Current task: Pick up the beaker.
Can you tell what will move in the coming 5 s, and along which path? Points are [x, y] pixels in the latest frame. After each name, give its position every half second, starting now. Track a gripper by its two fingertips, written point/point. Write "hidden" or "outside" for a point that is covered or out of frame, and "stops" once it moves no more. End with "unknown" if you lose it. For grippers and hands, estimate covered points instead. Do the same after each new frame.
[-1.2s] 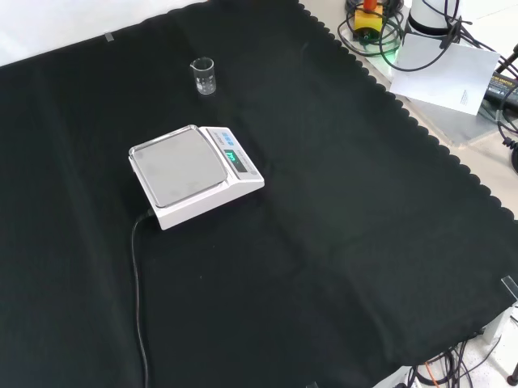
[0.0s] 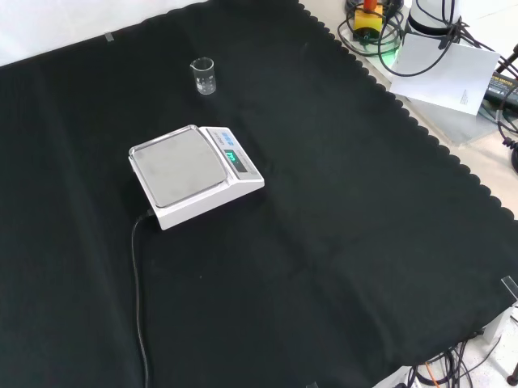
black and white robot gripper: outside [197, 2]/[244, 11] [189, 23]/[236, 30] [184, 27]/[226, 32] [180, 36]/[220, 40] [176, 45]/[214, 48] [175, 56]/[211, 58] [178, 68]/[213, 68] [181, 81]/[216, 79] [190, 85]/[217, 79] [190, 77]/[216, 73]

